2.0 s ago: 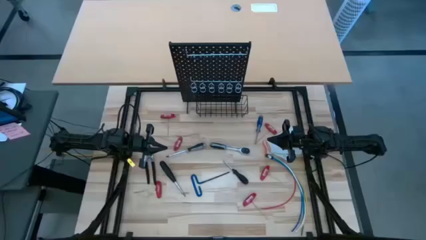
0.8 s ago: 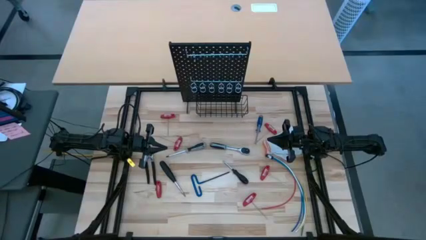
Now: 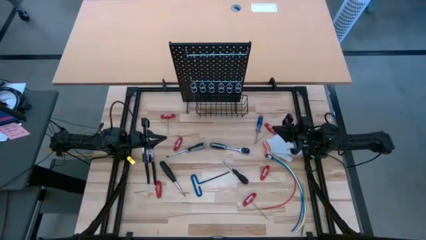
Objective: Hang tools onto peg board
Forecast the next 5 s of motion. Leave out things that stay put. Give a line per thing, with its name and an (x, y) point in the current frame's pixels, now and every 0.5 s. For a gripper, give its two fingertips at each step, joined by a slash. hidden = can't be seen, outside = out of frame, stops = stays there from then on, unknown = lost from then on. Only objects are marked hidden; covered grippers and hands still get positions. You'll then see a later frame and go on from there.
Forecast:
ratchet wrench: (230, 148) (230, 148) (230, 148) (230, 148) hidden (222, 106) (221, 106) (219, 107) (218, 108) (214, 109) (214, 109)
robot's left gripper: (168, 138)/(168, 139) (168, 141)/(168, 141) (168, 143)/(168, 143) (168, 143)/(168, 143) (168, 147)/(168, 147) stops
robot's right gripper: (271, 129)/(271, 129) (232, 141)/(233, 139) (225, 150)/(227, 142) (228, 149)/(229, 146) (214, 128)/(214, 127) (218, 107)/(219, 105) (219, 107)/(219, 104) (219, 107)/(219, 102) (219, 108)/(218, 99) (218, 116)/(218, 106) (212, 122)/(215, 113)

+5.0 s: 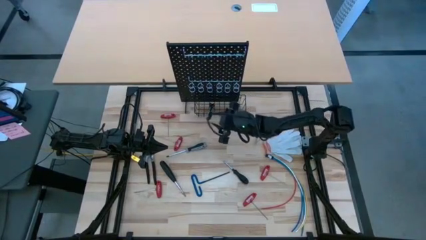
ratchet wrench: (214, 109) (209, 109) (205, 107) (205, 108) (204, 109) (204, 111) hidden hidden (224, 112) hidden (224, 112)
robot's right gripper: (212, 122)/(215, 113) (205, 119)/(209, 111) (198, 121)/(200, 113) (189, 118)/(191, 107) (190, 117)/(191, 111) (190, 113)/(190, 110) (196, 110)/(196, 107) (216, 111)/(217, 108) (213, 109)/(214, 102) (207, 116)/(207, 108) (214, 137)/(214, 133)

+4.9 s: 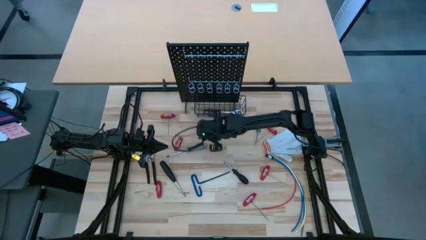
black-handled pliers: (150, 165) (150, 165) (150, 165) hidden hidden hidden (155, 159) (162, 158) stops
robot's left gripper: (168, 147)/(168, 148) (166, 143)/(166, 144) (177, 139)/(177, 139) (151, 161)/(158, 166) (141, 166)/(154, 168) (146, 162)/(156, 164) (153, 158)/(160, 160) (161, 150)/(166, 153) (159, 149)/(168, 155) (161, 146)/(172, 152) (163, 146)/(169, 150)
robot's right gripper: (211, 133)/(210, 128) (217, 135)/(218, 133) (213, 142)/(214, 140) (213, 144)/(214, 141) (211, 146)/(212, 143) (214, 156)/(214, 153) stops

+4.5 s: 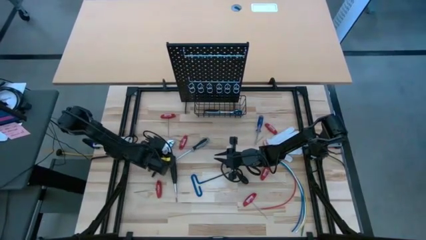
large black screwdriver: (174, 178) (174, 178) (174, 178) (174, 178) (174, 178) (174, 178) (175, 180) (179, 183) (182, 184) (185, 184) (186, 184)
robot's left gripper: (161, 146)/(172, 152) (163, 146)/(169, 150) (173, 145)/(176, 148) (169, 144)/(171, 148) (167, 144)/(175, 153) (170, 143)/(177, 151) (172, 146)/(177, 156) (170, 149)/(174, 157) (171, 151)/(173, 154) (179, 149)/(180, 150) (161, 154)/(165, 163)
robot's right gripper: (214, 158)/(215, 155) (214, 158)/(215, 155) (220, 150)/(220, 147) (224, 146)/(225, 143) stops

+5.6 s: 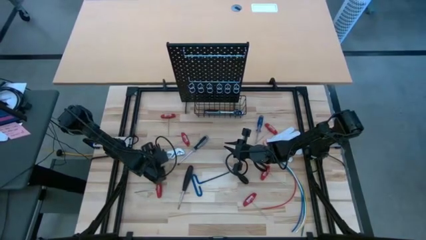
black-handled pliers: (166, 157) (166, 157) (168, 156) (174, 150) (182, 138) (198, 118) (210, 110) (220, 109) stops
robot's left gripper: (159, 155)/(163, 165) (162, 157)/(164, 162) (166, 156)/(166, 157) (175, 148)/(175, 150) (181, 136)/(181, 137) (197, 115)/(197, 117) (207, 108)/(207, 110) (220, 108)/(220, 110) (217, 102)/(217, 108) (211, 106)/(211, 113) (191, 125)/(192, 132)

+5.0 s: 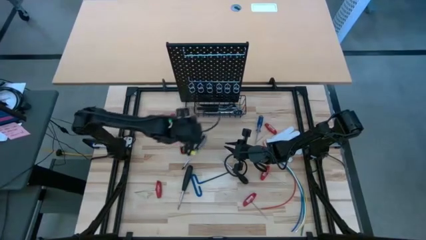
gray and black screwdriver: (196, 149) (197, 148) (198, 148) (199, 147) (198, 136) (195, 112) (190, 58) (192, 48) (190, 47) (190, 48) (189, 53)
robot's left gripper: (191, 125)/(192, 132) (186, 157)/(189, 163) (188, 152)/(192, 158) (188, 154)/(189, 156) (184, 151)/(184, 152) (195, 116)/(195, 116) (192, 68)/(192, 68) (192, 64)/(192, 64) (189, 63)/(189, 63) (188, 62)/(188, 62) (186, 64)/(191, 67)
robot's right gripper: (225, 146)/(226, 143) (221, 142)/(222, 139) (217, 142)/(218, 140) (217, 149)/(218, 146) (219, 153)/(220, 151) (222, 149)/(224, 146) stops

